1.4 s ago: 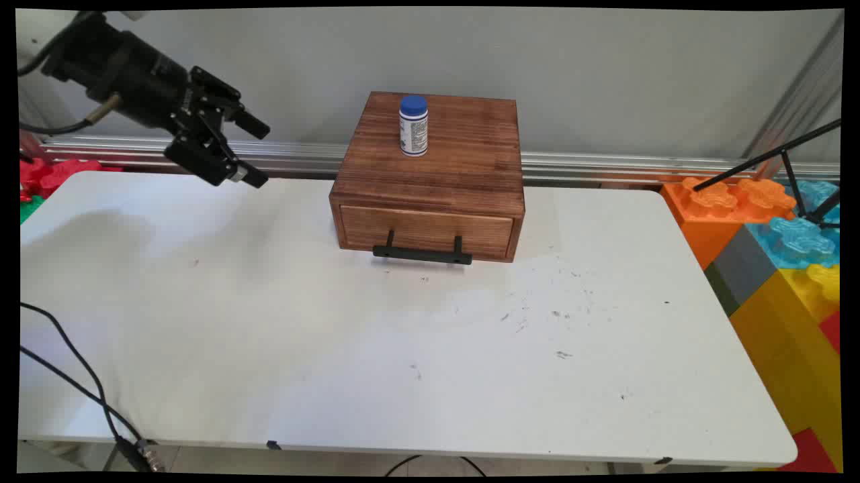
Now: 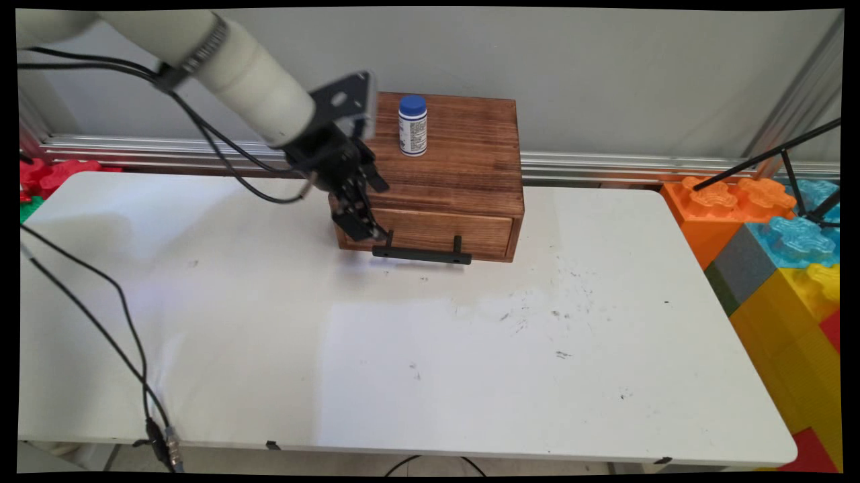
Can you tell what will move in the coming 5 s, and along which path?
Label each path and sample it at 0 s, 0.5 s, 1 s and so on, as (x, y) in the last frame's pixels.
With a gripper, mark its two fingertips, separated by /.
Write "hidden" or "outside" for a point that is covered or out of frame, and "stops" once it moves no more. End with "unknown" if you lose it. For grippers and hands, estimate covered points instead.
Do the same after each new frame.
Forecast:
wooden drawer with black handle: (429, 189) (429, 189) (429, 189) (429, 189) (428, 192) (427, 201) (425, 215) (424, 232) (421, 250) (419, 267) (417, 283)
blue box: hidden hidden hidden hidden hidden hidden (435, 209) (433, 220) (431, 235) (429, 249) (427, 263)
orange and green snack packet: hidden hidden hidden hidden hidden hidden (434, 233) (432, 247) (429, 265) (427, 281) (425, 297)
black robot gripper: (382, 239)/(384, 188) (408, 270)/(413, 223) (415, 287)/(423, 243) (417, 295)/(424, 251) (417, 305)/(424, 260) (415, 322)/(422, 275) (412, 343)/(420, 293) (410, 369)/(417, 316) (407, 395)/(415, 340) (397, 420)/(406, 362) (386, 445)/(396, 384)

